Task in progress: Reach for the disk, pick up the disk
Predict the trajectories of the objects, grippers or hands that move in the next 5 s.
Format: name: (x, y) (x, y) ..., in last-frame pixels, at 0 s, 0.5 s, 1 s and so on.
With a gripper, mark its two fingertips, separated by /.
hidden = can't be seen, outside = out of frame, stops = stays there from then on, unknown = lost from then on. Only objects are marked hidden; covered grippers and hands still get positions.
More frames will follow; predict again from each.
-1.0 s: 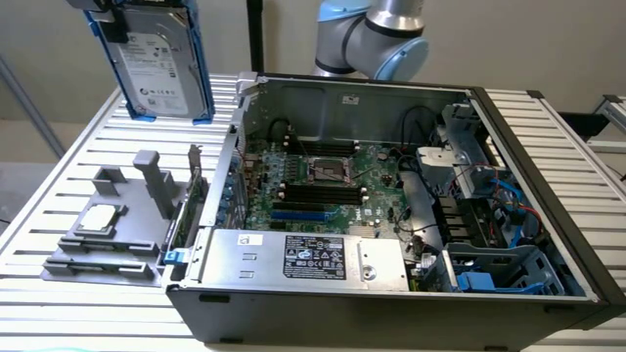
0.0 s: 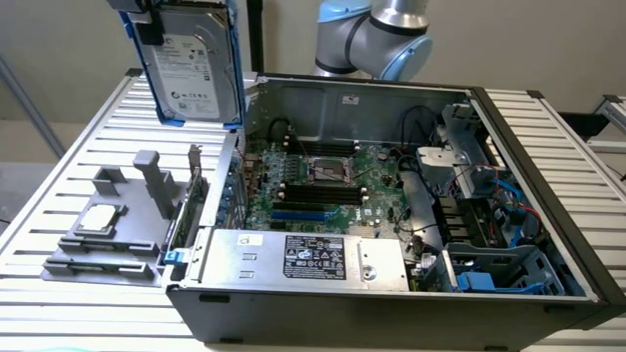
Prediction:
hard disk in blue caddy: (187, 62) (206, 65) (225, 69) (245, 72) (266, 77) (289, 82) (312, 86) (337, 91) (361, 96) (386, 101) (412, 106)
black robot gripper: (152, 42)/(153, 35) (171, 46)/(172, 39) (191, 49)/(192, 42) (212, 53)/(213, 46) (235, 58)/(235, 51) (257, 62)/(257, 55) (281, 66)/(281, 59) (306, 72)/(305, 64) (331, 78)/(330, 70) (356, 84)/(355, 75) (382, 90)/(380, 81)

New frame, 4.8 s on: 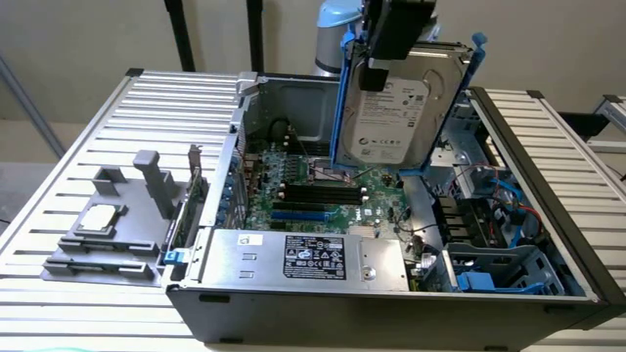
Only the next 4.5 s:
hard disk in blue caddy: (401, 104) (427, 110) (453, 114) (479, 120) (506, 125) (521, 134) (536, 142) (550, 151) (557, 162) (562, 171)
black robot gripper: (371, 87)/(370, 78) (398, 94)/(396, 84) (426, 101)/(423, 91) (453, 107)/(450, 97) (480, 111)/(475, 102) (504, 120)/(498, 110) (527, 128)/(520, 118) (548, 137)/(540, 127) (556, 150)/(548, 138) (563, 159)/(555, 148)

